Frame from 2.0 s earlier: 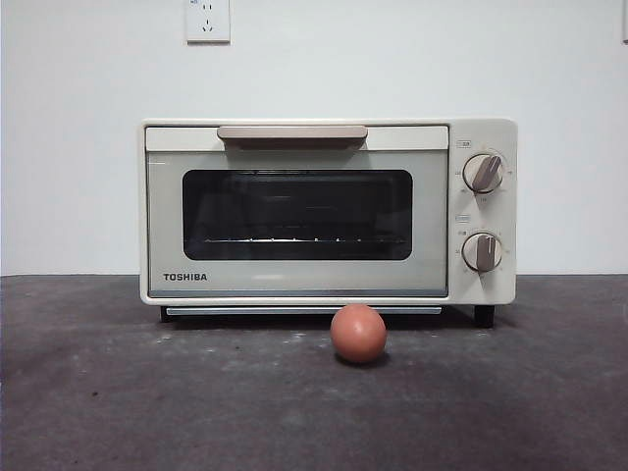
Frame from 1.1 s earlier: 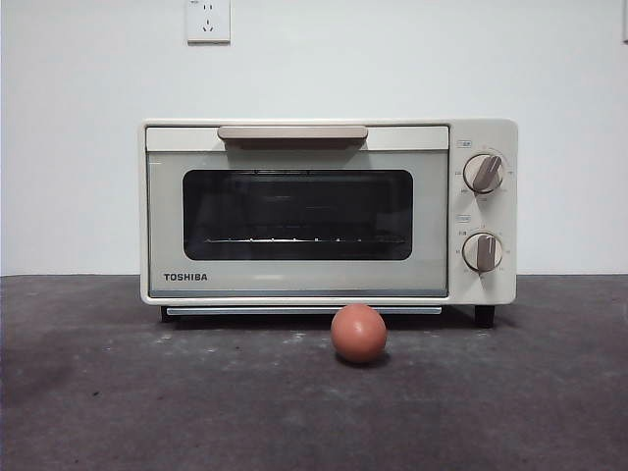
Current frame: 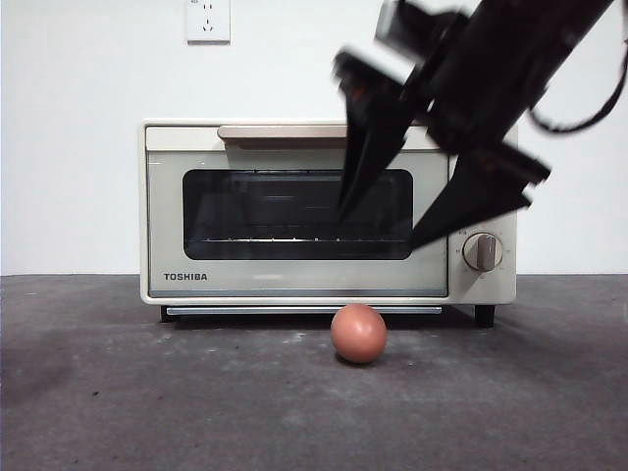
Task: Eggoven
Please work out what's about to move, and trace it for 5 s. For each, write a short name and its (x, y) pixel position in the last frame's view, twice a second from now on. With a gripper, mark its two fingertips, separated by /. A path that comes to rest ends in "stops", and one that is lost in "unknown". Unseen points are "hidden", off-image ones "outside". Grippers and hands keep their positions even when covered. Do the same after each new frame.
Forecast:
brown egg: (358, 334) (358, 334) (359, 334) (364, 305) (398, 163) (485, 4) (524, 0) (538, 0) hidden hidden hidden
toaster oven door: (297, 211) (297, 211) (297, 211) (297, 211) (297, 211) (297, 211) (297, 211) (297, 211) (297, 210) (292, 244) (289, 314)
left gripper: outside outside outside outside outside (170, 38)/(167, 46) (248, 78)/(244, 84) (277, 113)/(272, 119) (292, 121)/(287, 127) (313, 167)/(305, 173) (305, 151)/(296, 158)
right gripper: (341, 218)/(409, 245) (312, 308)/(381, 319) (324, 341)/(388, 345) (331, 316)/(389, 318) (359, 170)/(422, 180) (444, 7)/(502, 37) (478, 0)/(541, 15) outside outside outside outside

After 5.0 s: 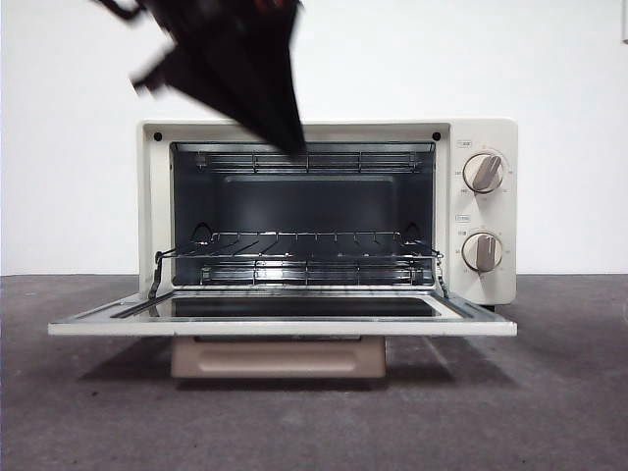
brown egg: hidden (390, 102) (367, 196) (372, 225) (376, 231) (378, 231) (378, 231) (378, 231) (378, 231) (381, 222) (371, 220)
toaster oven door: (289, 317) (289, 317) (289, 317) (289, 317) (289, 317) (289, 317) (289, 317) (289, 317) (289, 317) (295, 278) (299, 211)
left gripper: (304, 148)/(295, 155) outside outside outside outside outside (52, 18)/(47, 27) (69, 192)/(64, 201) (104, 319)/(100, 327) (134, 293)/(131, 302) (169, 163)/(167, 169)
right gripper: outside (357, 103)/(414, 123) (340, 202)/(392, 205) (346, 231)/(396, 233) (348, 240)/(397, 243) (363, 180)/(410, 191) (404, 31)/(445, 50) outside outside outside outside

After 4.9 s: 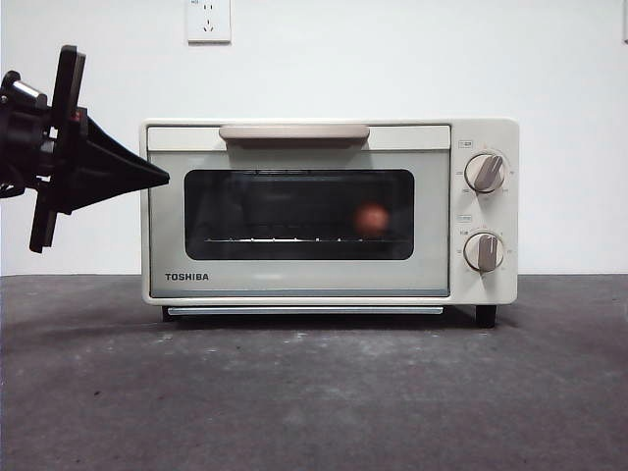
left gripper: (169, 176)/(167, 183) (169, 113)/(166, 119) (95, 86)/(91, 95) (36, 70)/(30, 81) (34, 69)/(27, 80) (34, 69)/(27, 80) outside outside outside outside outside
right gripper: outside outside outside (530, 8)/(540, 19) (547, 12)/(557, 22) (552, 5)/(562, 14) stops

